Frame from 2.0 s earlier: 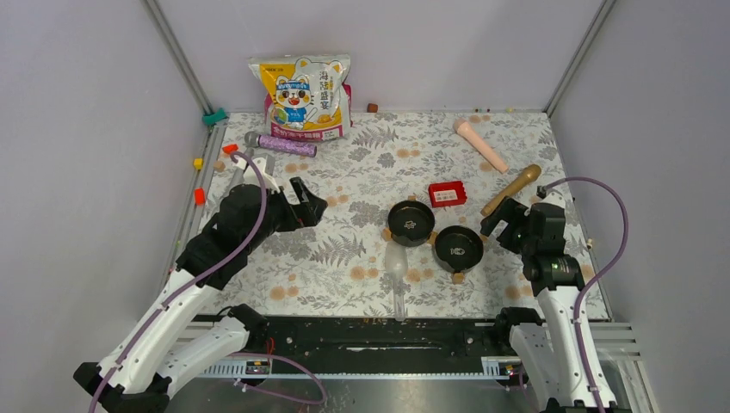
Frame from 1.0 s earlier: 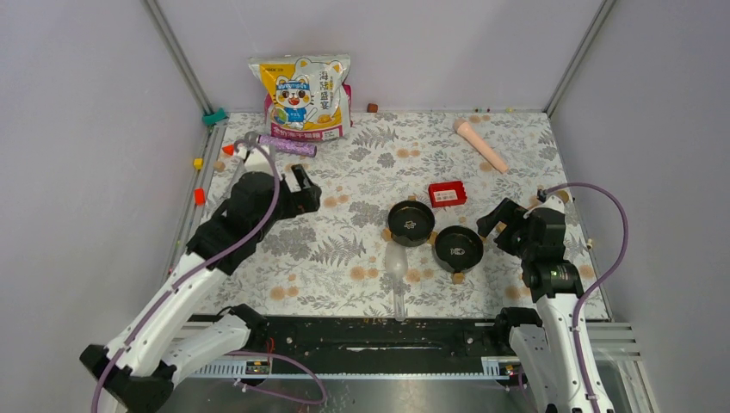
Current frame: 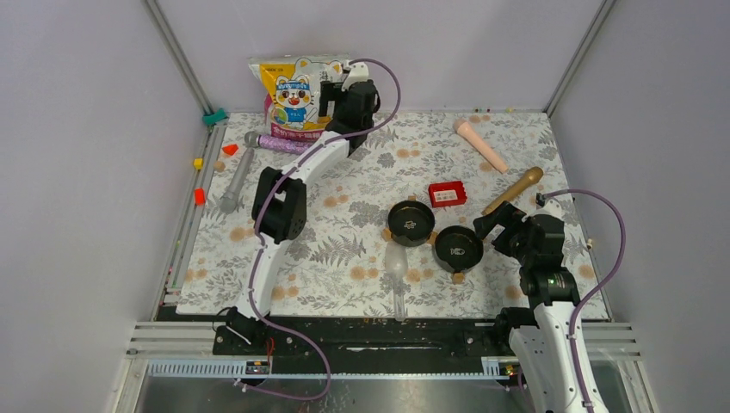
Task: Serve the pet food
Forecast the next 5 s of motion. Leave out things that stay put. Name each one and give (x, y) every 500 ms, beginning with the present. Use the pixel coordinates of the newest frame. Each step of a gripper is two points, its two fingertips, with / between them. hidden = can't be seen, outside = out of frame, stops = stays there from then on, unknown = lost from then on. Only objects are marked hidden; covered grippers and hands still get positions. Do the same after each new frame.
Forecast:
colorful pet food bag: (305, 98) (304, 98) (302, 100) (319, 126) (348, 167) (337, 209) (323, 233) stops
gold microphone: (513, 191) (520, 196) (528, 205) (524, 202) (517, 195) (520, 199) stops
robot's left gripper: (318, 99)/(348, 97) (310, 88)/(338, 81) (325, 85)/(325, 85) (350, 116)/(351, 116) (368, 172)/(369, 172) (330, 220)/(331, 220) (309, 250)/(310, 250) (275, 232)/(310, 227) (266, 206)/(303, 195) (275, 203)/(310, 193) (276, 204)/(311, 193)
robot's right gripper: (475, 220)/(500, 234) (475, 221)/(500, 234) (475, 220)/(499, 234) (472, 221)/(496, 235) (470, 219)/(494, 232) (470, 220)/(493, 232) (468, 221)/(491, 234) (461, 223)/(482, 234) (462, 221)/(486, 232) stops

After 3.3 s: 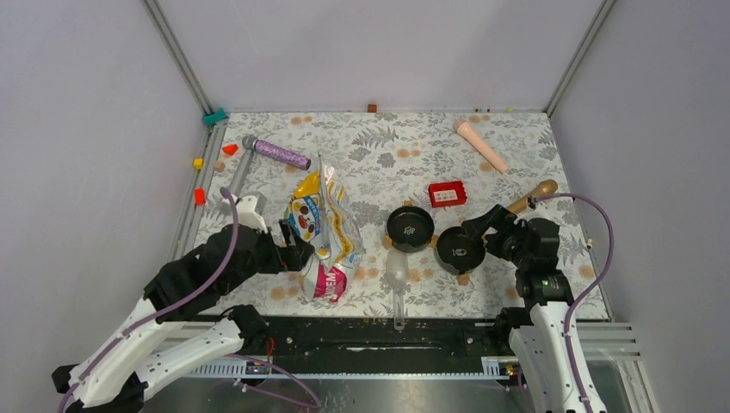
robot's left gripper: (280, 248)/(312, 247) (274, 211)/(312, 202) (270, 203)/(306, 192) (275, 204)/(310, 192) (279, 205)/(312, 194) (275, 202)/(308, 190) (282, 203)/(312, 191) (276, 202)/(306, 189) (281, 202)/(310, 190) (277, 202)/(306, 189) (284, 201)/(311, 189)

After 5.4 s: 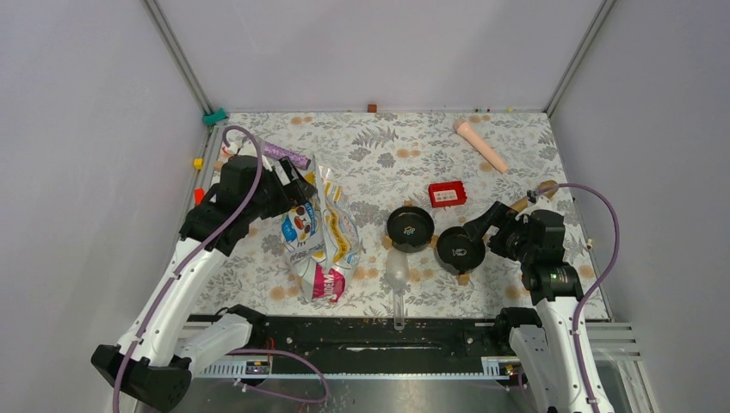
robot's left gripper: (287, 201)/(314, 189) (291, 201)/(317, 190) (294, 200)/(319, 189) (295, 200)/(319, 189) (295, 200)/(319, 189) (295, 200)/(320, 189) (295, 203)/(320, 193) (297, 205)/(321, 195) (297, 209)/(322, 199) (297, 216)/(321, 207) (303, 222)/(322, 214)
robot's right gripper: (465, 225)/(490, 237) (452, 227)/(477, 234) (402, 214)/(428, 208) (352, 183)/(380, 176) (327, 186)/(349, 179) (324, 189)/(341, 182) (328, 191)/(341, 186) (324, 191)/(339, 185) (320, 183)/(336, 177) (320, 187)/(336, 181) (333, 186)/(338, 184)

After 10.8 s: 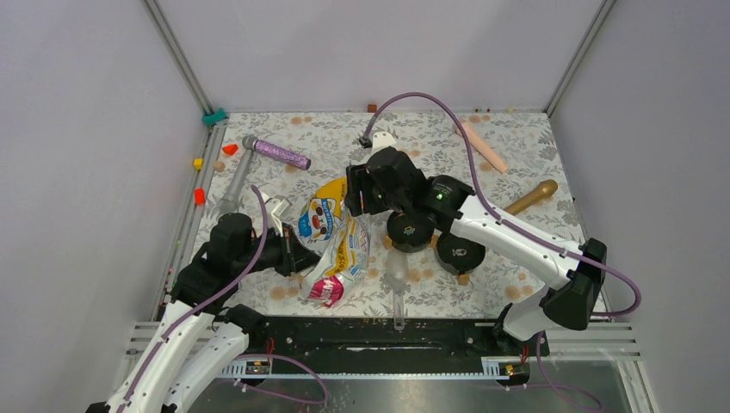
colorful pet food bag: (334, 242) (335, 243) (336, 245) (337, 246) (338, 248) (338, 249) (339, 251) (340, 252) stops
robot's left gripper: (321, 258)/(321, 258) (321, 258)/(321, 258) (321, 257)/(321, 258) (321, 257)/(321, 257) (322, 258)/(322, 258) (322, 258)/(322, 258) (322, 259)/(322, 259) (322, 265)/(322, 266) (335, 270)/(337, 271) (349, 278)/(350, 279) (349, 279)/(350, 279)
robot's right gripper: (347, 200)/(368, 194) (354, 202)/(373, 197) (348, 194)/(367, 190) (360, 190)/(374, 188) (359, 195)/(373, 192) (353, 199)/(368, 196) (354, 199)/(369, 196) (354, 206)/(369, 203) (339, 209)/(352, 206) (355, 203)/(374, 198) (344, 216)/(361, 208)

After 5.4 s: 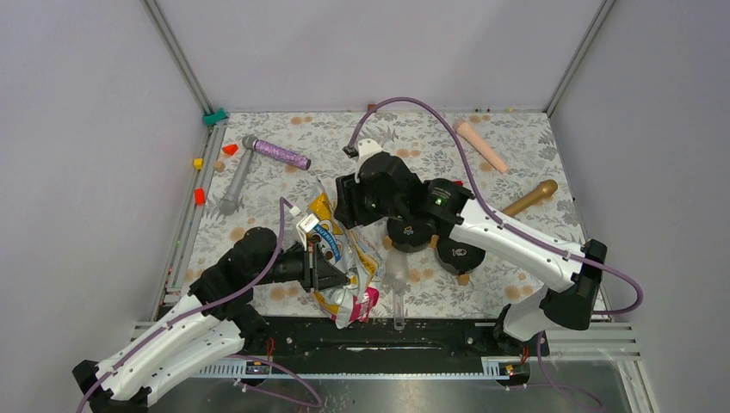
robot's left gripper: (349, 279)/(350, 279) (349, 279)/(350, 279) (349, 279)/(350, 279) (349, 279)/(349, 279) (348, 278)/(348, 279) (321, 238)/(334, 238) (322, 225)/(332, 222) (318, 223)/(328, 219) (329, 220)/(336, 217) stops
robot's right gripper: (336, 214)/(352, 207) (339, 215)/(355, 209) (345, 215)/(352, 211) (351, 220)/(354, 219) (352, 224)/(352, 224) (343, 228)/(343, 228) (340, 231)/(340, 231) (343, 229)/(344, 229) (344, 229)/(344, 229) (345, 229)/(345, 229) (344, 229)/(355, 223)

